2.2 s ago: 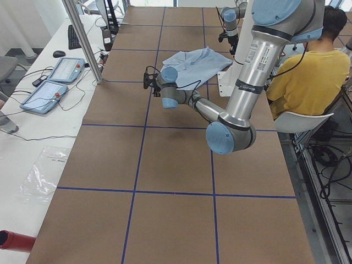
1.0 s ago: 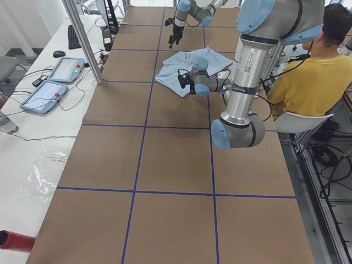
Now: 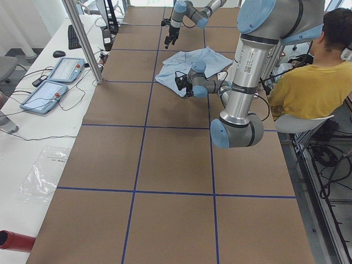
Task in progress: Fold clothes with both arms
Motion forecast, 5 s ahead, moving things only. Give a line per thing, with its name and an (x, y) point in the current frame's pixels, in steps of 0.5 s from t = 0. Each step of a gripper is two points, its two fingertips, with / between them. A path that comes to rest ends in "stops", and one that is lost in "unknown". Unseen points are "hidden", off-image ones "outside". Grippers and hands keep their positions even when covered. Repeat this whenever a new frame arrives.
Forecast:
light blue shirt: (192, 70) (189, 72) (185, 74) (181, 76) (175, 79) (169, 82) stops
robot's left gripper: (186, 96)/(183, 89) (183, 93)/(183, 93) (169, 93)/(169, 93) (139, 92)/(139, 92) (127, 94)/(127, 92) (131, 98)/(130, 89) (132, 104)/(133, 95) stops
robot's right gripper: (167, 49)/(173, 45) (165, 48)/(171, 45) (164, 48)/(171, 45) (164, 48)/(171, 44) (165, 50)/(171, 46) (173, 59)/(177, 55) (185, 67)/(184, 61) (191, 70)/(187, 62) (198, 73)/(191, 66) stops

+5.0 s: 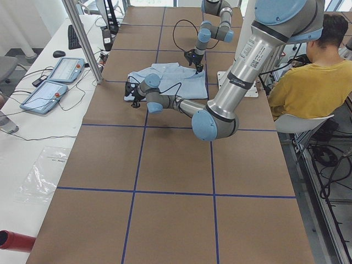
robot's left gripper: (133, 106)/(133, 96) (133, 104)/(133, 95) (133, 103)/(134, 93) (134, 100)/(134, 91) (134, 99)/(135, 89) (137, 100)/(138, 88) (138, 101)/(139, 89) (138, 100)/(139, 88) (139, 101)/(140, 88) (140, 102)/(141, 89) (161, 101)/(160, 88)
robot's right gripper: (196, 74)/(190, 66) (195, 68)/(189, 60) (196, 60)/(190, 52) (192, 64)/(191, 56) (194, 68)/(199, 63) (196, 70)/(204, 68) (198, 72)/(206, 69) (196, 72)/(205, 70) (196, 74)/(203, 73) (199, 74)/(199, 74) (199, 73)/(199, 73)

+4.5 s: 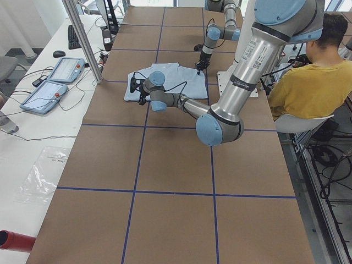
light blue shirt: (167, 83) (167, 83) (167, 83) (167, 83) (167, 83) (167, 83) (167, 83) (167, 83) (165, 82) (157, 82) (152, 82)
robot's left gripper: (139, 102)/(141, 89) (158, 101)/(157, 88) (194, 96)/(190, 84) (207, 95)/(202, 85) (208, 99)/(202, 89) (206, 99)/(201, 91) (205, 98)/(202, 92) (204, 95)/(204, 94) (202, 84)/(202, 84) (171, 77)/(171, 76) (148, 83)/(148, 82)
robot's right gripper: (198, 74)/(199, 74) (199, 73)/(199, 73) (199, 73)/(199, 73) (199, 73)/(199, 73) (199, 73)/(199, 73) (199, 73)/(199, 73) (199, 73)/(199, 73) (199, 73)/(200, 73) (198, 66)/(198, 66) (182, 61)/(182, 61) (157, 61)/(157, 61)

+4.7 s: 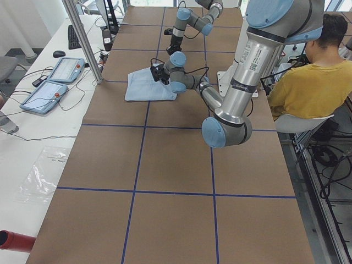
robot's left gripper: (158, 80)/(158, 80) (143, 82)/(143, 82) (137, 82)/(136, 82) (130, 88)/(130, 88) (128, 90)/(128, 90) (128, 94)/(127, 90) (126, 97)/(124, 86) (122, 108)/(125, 96) (117, 126)/(126, 114) (106, 148)/(118, 135) (116, 161)/(127, 145)
robot's right gripper: (170, 61)/(170, 61) (148, 61)/(148, 61) (139, 64)/(140, 64) (137, 67)/(137, 67) (135, 69)/(135, 69) (132, 70)/(135, 69) (123, 61)/(132, 59) (125, 46)/(132, 42) (133, 23)/(137, 18) (147, 9)/(148, 4) (155, 3)/outside

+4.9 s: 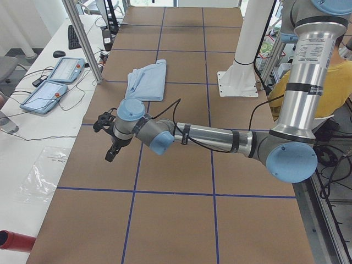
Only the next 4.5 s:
robot's left gripper: (111, 159)/(122, 143) (127, 160)/(138, 145) (137, 164)/(148, 149) (146, 159)/(156, 143) (155, 170)/(163, 153) (157, 180)/(164, 163) (152, 191)/(161, 173) (151, 189)/(161, 171) (152, 188)/(161, 169) (152, 186)/(162, 168)
robot's right gripper: (154, 4)/outside (156, 1)/outside (166, 4)/outside (171, 6)/(171, 2) (173, 6)/(172, 2) (174, 9)/(173, 5) stops

